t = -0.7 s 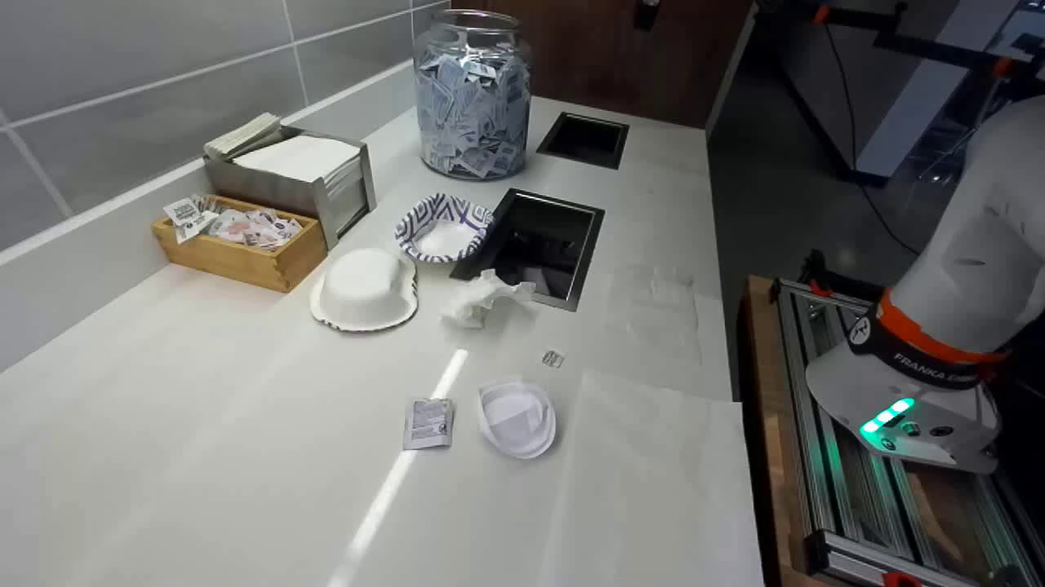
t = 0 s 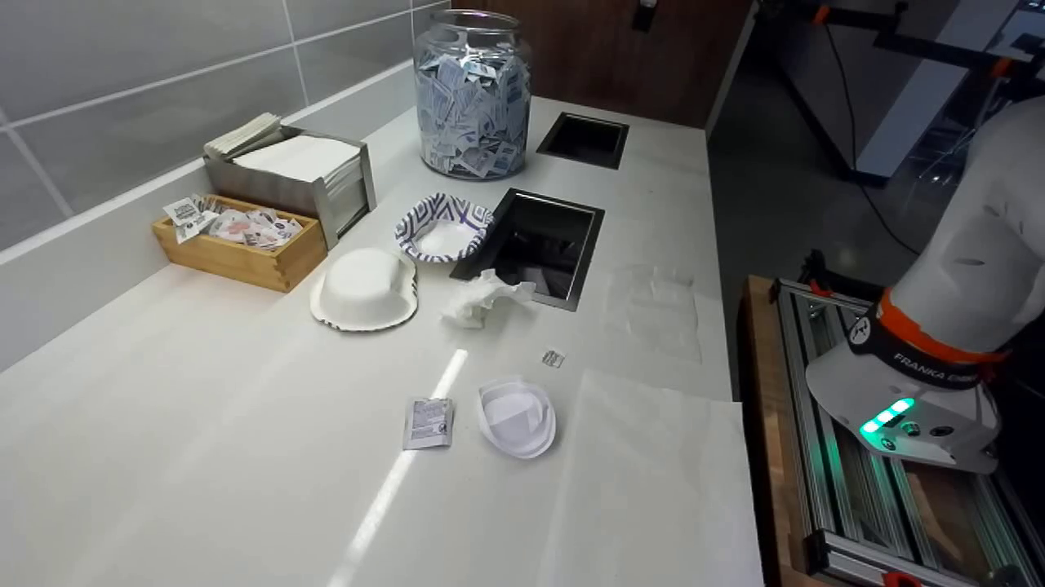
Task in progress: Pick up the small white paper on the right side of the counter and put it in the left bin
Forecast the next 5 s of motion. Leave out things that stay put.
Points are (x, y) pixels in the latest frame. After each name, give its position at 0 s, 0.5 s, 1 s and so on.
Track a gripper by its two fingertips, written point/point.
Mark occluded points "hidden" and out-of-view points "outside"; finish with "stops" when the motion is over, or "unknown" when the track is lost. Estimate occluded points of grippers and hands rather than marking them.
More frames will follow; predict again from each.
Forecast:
gripper: (642, 21)/(639, 31) (653, 53)/(628, 60) (656, 88)/(625, 94) (658, 94)/(626, 98) (667, 124)/(630, 123) (672, 145)/(633, 145) (673, 162)/(634, 163) (673, 173)/(633, 173) (668, 177)/(629, 178) (670, 182)/(631, 183) (671, 186)/(632, 187)

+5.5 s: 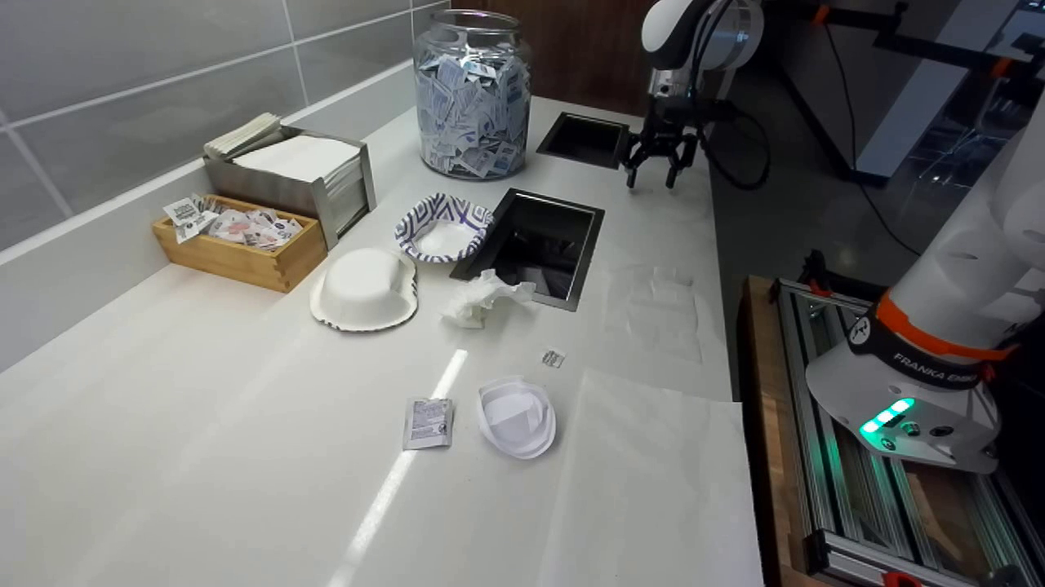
small white paper: (650, 186) (650, 186) (650, 186) (648, 184) (640, 174) (632, 170) (619, 170) (595, 175) (581, 182) (579, 188) hidden
gripper: (668, 187)/(632, 187) (658, 191)/(640, 191) (650, 189)/(649, 189) (648, 187)/(648, 187) (641, 175)/(640, 175) (634, 170)/(634, 170) (619, 171)/(618, 171) (593, 174)/(592, 174) (581, 185)/(581, 185) (581, 189)/(578, 191) (590, 184)/(571, 192)

